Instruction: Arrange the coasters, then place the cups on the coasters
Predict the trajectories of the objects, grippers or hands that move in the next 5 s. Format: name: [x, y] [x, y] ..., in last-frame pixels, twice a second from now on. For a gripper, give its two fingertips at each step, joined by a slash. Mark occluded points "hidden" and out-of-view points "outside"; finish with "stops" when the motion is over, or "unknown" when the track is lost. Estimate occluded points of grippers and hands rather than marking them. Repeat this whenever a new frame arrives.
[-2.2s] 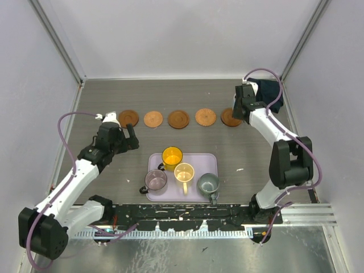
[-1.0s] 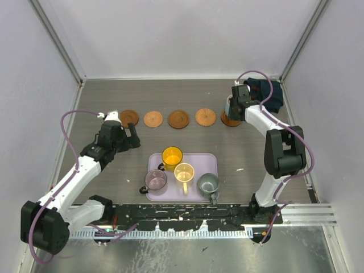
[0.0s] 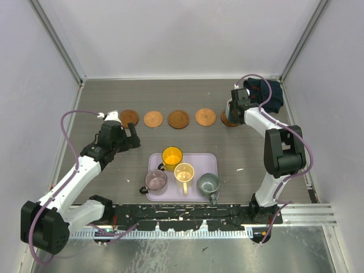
grey-green mug: [209, 186] [209, 186] [209, 186] [209, 186] [209, 186] [209, 186] [209, 186] [209, 186] [208, 185] [205, 180] [205, 170]
robot's left gripper: [120, 144]/[139, 140] [120, 144]/[139, 139] [120, 144]/[139, 139] [119, 145]/[138, 140] [119, 145]/[138, 140] [119, 145]/[138, 139] [121, 145]/[140, 141] [128, 148]/[147, 146] stops
robot's right gripper: [232, 121]/[234, 122] [231, 120]/[237, 121] [231, 121]/[238, 122] [233, 121]/[240, 122] [234, 123]/[240, 124] [228, 121]/[240, 123] [214, 143]/[228, 143] [215, 172]/[225, 172] [215, 180]/[219, 179] [216, 175]/[217, 175] [215, 164]/[216, 164]

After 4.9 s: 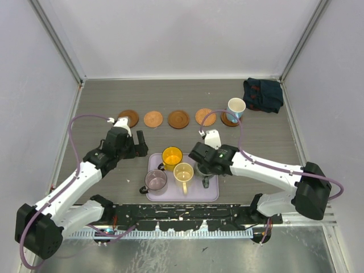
robot's right gripper: [215, 165]/[216, 165] [209, 158]/[217, 156] [204, 155]/[217, 154] [200, 174]/[215, 172] [200, 178]/[212, 177] [203, 179]/[212, 179] [206, 179]/[210, 179] [207, 176]/[211, 176] [205, 161]/[209, 160] [217, 128]/[220, 127] [212, 118]/[215, 118]

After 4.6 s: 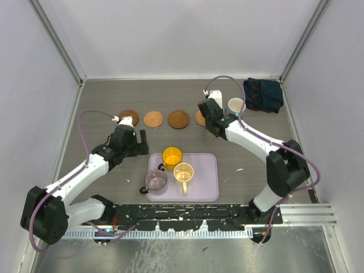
robot's right gripper: [213, 122]/[216, 122] [210, 118]/[214, 118] [207, 119]/[210, 119] [206, 119]/[209, 119] [205, 121]/[208, 120] [205, 121]/[209, 121] [206, 121]/[209, 121] [203, 121]/[211, 120] [202, 121]/[212, 120] [205, 123]/[215, 122] [206, 123]/[215, 123]

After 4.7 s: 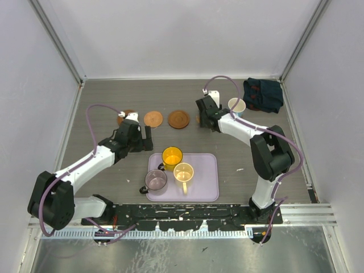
yellow mug with black handle: [171, 159] [171, 159] [171, 159] [171, 159] [172, 158] [174, 158] [174, 148] [175, 130] [176, 112] [178, 111] [179, 113]
robot's left gripper: [133, 146]/[152, 144] [135, 146]/[153, 145] [144, 151]/[158, 154] [155, 161]/[169, 171] [155, 161]/[167, 169] [164, 166]/[166, 168] [163, 165]/[164, 166] [158, 141]/[160, 141] [169, 120]/[171, 120] [175, 120]/[177, 120] [175, 123]/[177, 123]
robot's right gripper: [206, 123]/[215, 123] [205, 124]/[215, 124] [201, 120]/[211, 120] [203, 123]/[214, 123] [204, 125]/[214, 125] [203, 126]/[213, 126] [203, 127]/[212, 127] [207, 129]/[215, 129] [211, 129]/[219, 129] [211, 130]/[220, 130] [211, 132]/[219, 132]

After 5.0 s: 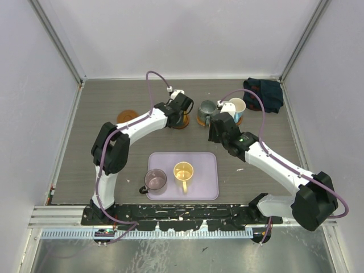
robot's left gripper: [175, 123]/[176, 123] [175, 122]/[177, 122] [177, 123]/[178, 123] [177, 122]/[179, 122] [176, 121]/[180, 121] [173, 120]/[182, 120] [165, 118]/[175, 118] [154, 141]/[166, 144] [143, 165]/[155, 170] [135, 183]/[149, 187] [136, 188]/[150, 189]
robot's right gripper: [211, 133]/[219, 133] [210, 133]/[218, 133] [210, 133]/[218, 133] [210, 134]/[218, 133] [209, 134]/[217, 133] [208, 133]/[216, 133] [208, 133]/[216, 133] [207, 135]/[216, 135] [202, 142]/[212, 141] stops

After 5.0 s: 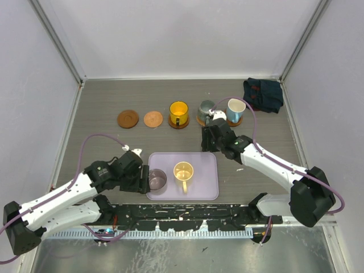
mauve mug with black handle: [155, 182] [158, 180] [160, 177] [160, 175] [159, 171] [159, 168] [156, 166] [155, 164] [158, 151] [159, 134] [149, 116]
robot's left gripper: [136, 189]/[149, 190] [142, 188]/[149, 189] [150, 187]/[156, 188] [150, 188]/[157, 189] [146, 184]/[155, 185] [147, 179]/[156, 181] [147, 178]/[154, 179] [150, 178]/[152, 179] [153, 168]/[155, 169] [154, 147]/[157, 148] [144, 130]/[146, 130]

